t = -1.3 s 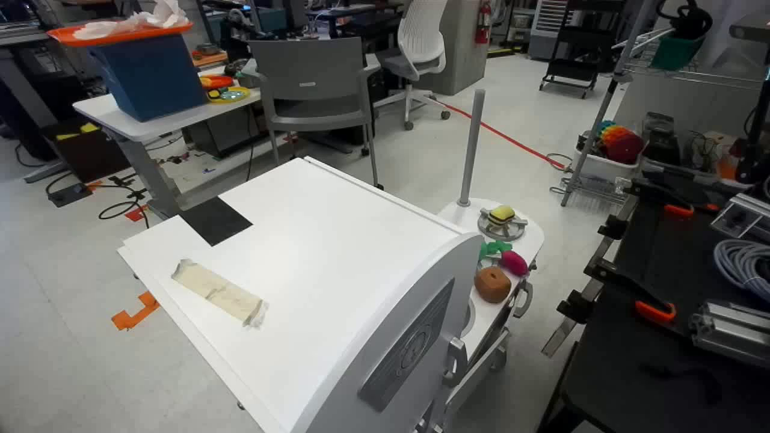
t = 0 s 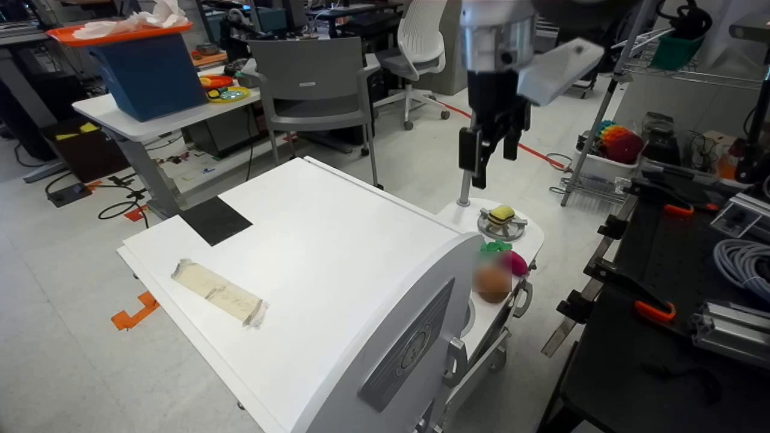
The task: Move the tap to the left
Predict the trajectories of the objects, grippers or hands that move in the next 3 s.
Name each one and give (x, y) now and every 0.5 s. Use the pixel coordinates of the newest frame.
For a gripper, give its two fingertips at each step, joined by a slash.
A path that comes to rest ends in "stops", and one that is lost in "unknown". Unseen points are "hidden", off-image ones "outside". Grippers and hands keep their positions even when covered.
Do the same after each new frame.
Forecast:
gripper: (509, 157)/(481, 182) (477, 225)/(453, 252) (449, 235)/(427, 264) (450, 237)/(430, 265) (450, 218)/(428, 242) (461, 180)/(435, 198) unknown

